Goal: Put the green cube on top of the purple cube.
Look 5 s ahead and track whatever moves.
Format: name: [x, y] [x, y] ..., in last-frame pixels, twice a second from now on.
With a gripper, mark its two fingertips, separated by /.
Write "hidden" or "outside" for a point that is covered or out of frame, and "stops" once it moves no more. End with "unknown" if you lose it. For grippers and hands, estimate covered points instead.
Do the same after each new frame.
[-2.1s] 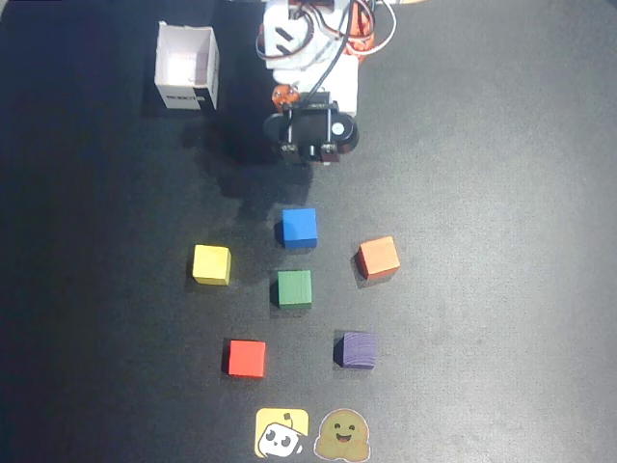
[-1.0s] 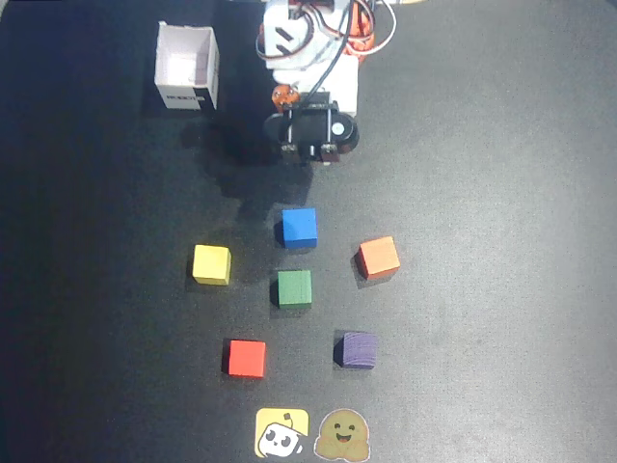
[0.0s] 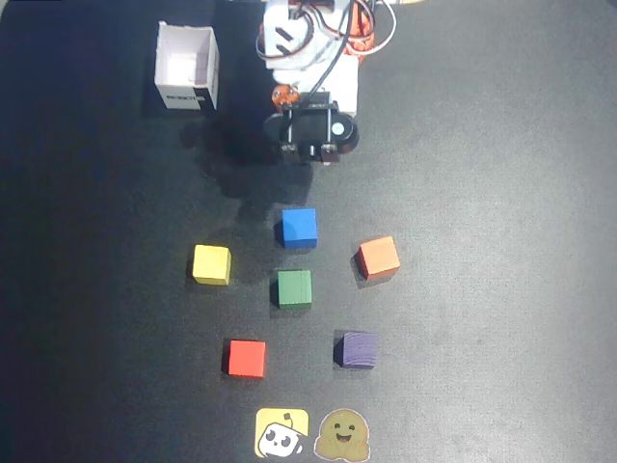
gripper: [321, 159]/[320, 159] [321, 159]/[320, 159] [321, 159]/[320, 159] [321, 159]/[320, 159] [321, 159]/[320, 159] [321, 159]/[320, 159] [320, 159]/[320, 159] [320, 163]/[319, 163] [314, 186]/[306, 186] [301, 259]/[274, 255] [311, 282]/[279, 277]

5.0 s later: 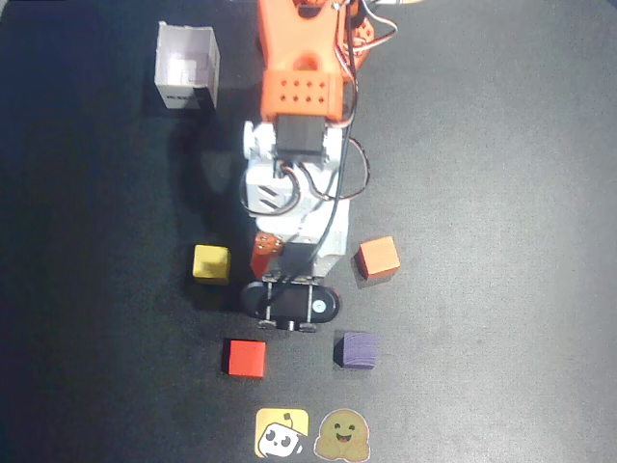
green cube: [295, 289] [295, 289] [295, 289] [299, 289] [300, 285] [304, 281] [330, 302] [353, 328] [362, 338] [362, 341] [361, 345]
gripper: [311, 282]/[279, 277] [316, 290]/[285, 285] [317, 295]/[287, 290] [317, 290]/[296, 287] [317, 279]/[297, 276] [314, 270]/[292, 266] [348, 298]/[325, 297] [366, 324]/[344, 329] [376, 327]/[354, 329] [377, 335]/[355, 336] [377, 341]/[355, 341]

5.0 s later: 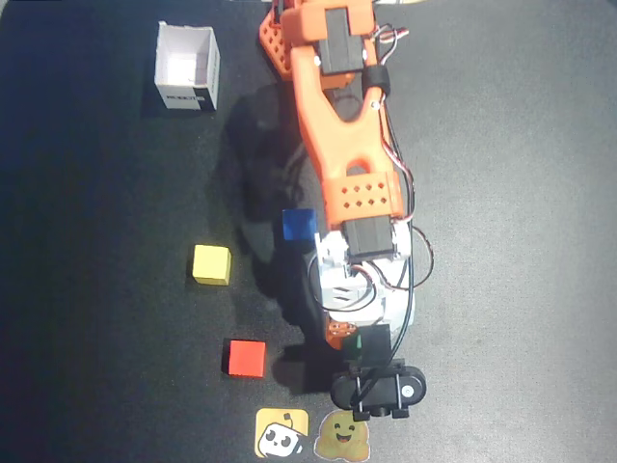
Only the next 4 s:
gripper: [377, 341]/[355, 341] [381, 343]/[356, 343] [380, 344]/[343, 343] [386, 344]/[345, 343] [383, 317]/[354, 317] [341, 258]/[340, 258] [330, 212]/[330, 212] [325, 177]/[325, 177] [322, 159]/[321, 159]

